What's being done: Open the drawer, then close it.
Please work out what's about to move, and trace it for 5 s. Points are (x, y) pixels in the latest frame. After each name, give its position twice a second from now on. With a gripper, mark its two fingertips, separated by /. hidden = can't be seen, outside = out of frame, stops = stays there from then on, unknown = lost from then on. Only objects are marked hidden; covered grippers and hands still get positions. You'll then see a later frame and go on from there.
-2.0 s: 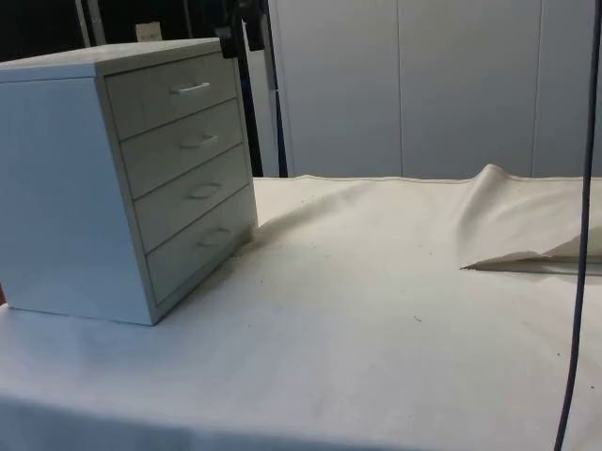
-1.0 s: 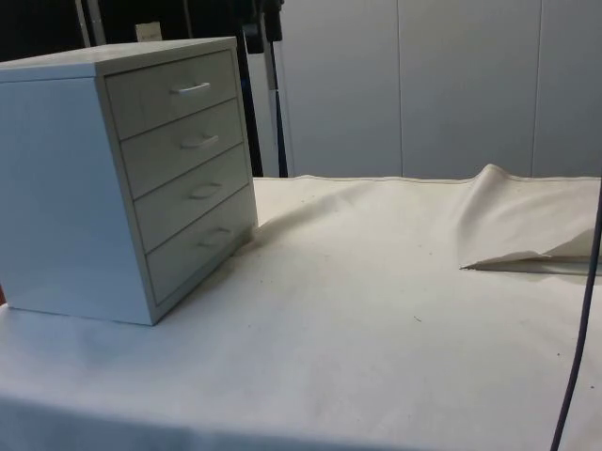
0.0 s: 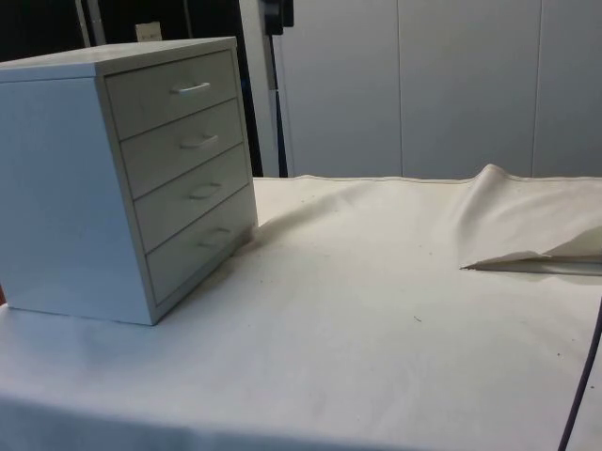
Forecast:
black two-finger gripper: (274, 34)/(288, 26) (278, 33)/(282, 26) (283, 33)/(277, 25) (287, 33)/(273, 25) (291, 33)/(269, 25) (295, 33)/(265, 26) (299, 32)/(262, 26) (302, 32)/(258, 26) (306, 32)/(255, 27) (308, 37)/(252, 33) (305, 50)/(246, 43)

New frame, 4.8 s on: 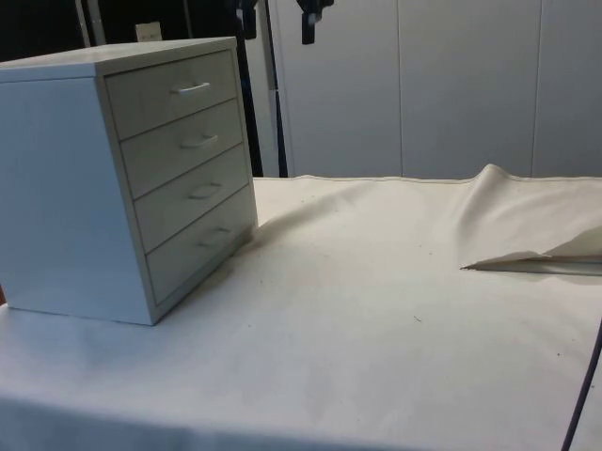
black two-finger gripper: (308, 43)/(250, 39) (301, 59)/(241, 50) (280, 72)/(221, 57) (260, 84)/(203, 64) (251, 94)/(194, 72) (246, 104)/(188, 81) (243, 110)/(184, 84) (244, 111)/(184, 81) (241, 116)/(182, 85) (223, 112)/(191, 89) (209, 104)/(197, 93)

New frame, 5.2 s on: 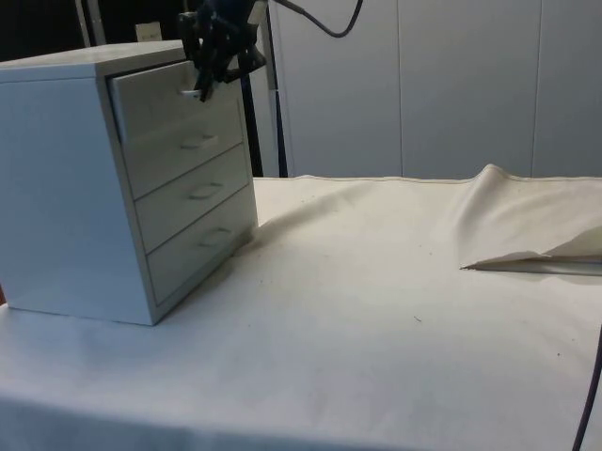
white drawer with handle: (178, 95) (179, 95) (187, 95) (196, 96) (205, 97) (216, 98) (225, 98) (225, 109) (224, 117) stops
black two-finger gripper: (204, 101)/(198, 95) (206, 100)/(200, 95) (223, 97)/(218, 93) (249, 98)/(242, 93) (276, 99)/(269, 95) (302, 101)/(294, 96) (319, 101)/(311, 96) (332, 104)/(306, 89) (347, 110)/(299, 83) (362, 123)/(299, 89) (361, 153)/(307, 125)

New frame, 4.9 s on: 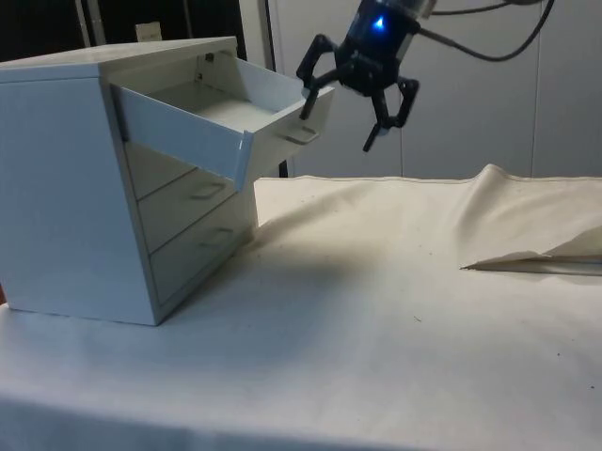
white drawer with handle: (224, 117) (224, 117) (224, 117) (224, 117) (224, 117) (223, 117) (219, 114) (211, 104) (203, 97) (196, 93) (190, 93)
black two-finger gripper: (366, 150)/(304, 118) (341, 162)/(320, 150) (326, 162)/(322, 159) (322, 159)/(318, 157) (318, 157)/(314, 155) (314, 154)/(309, 151) (307, 143)/(302, 141) (294, 123)/(289, 121) (279, 107)/(274, 104) (261, 100)/(256, 98) (242, 100)/(238, 97)

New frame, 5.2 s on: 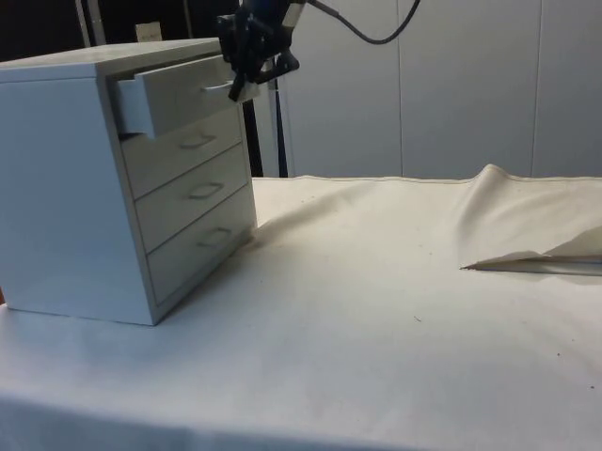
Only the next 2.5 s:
white drawer with handle: (188, 93) (180, 93) (175, 92) stops
black two-finger gripper: (235, 101)/(230, 98) (217, 101)/(213, 98) (211, 101)/(207, 98) (227, 101)/(223, 98) (247, 104)/(236, 96) (264, 108)/(243, 93)

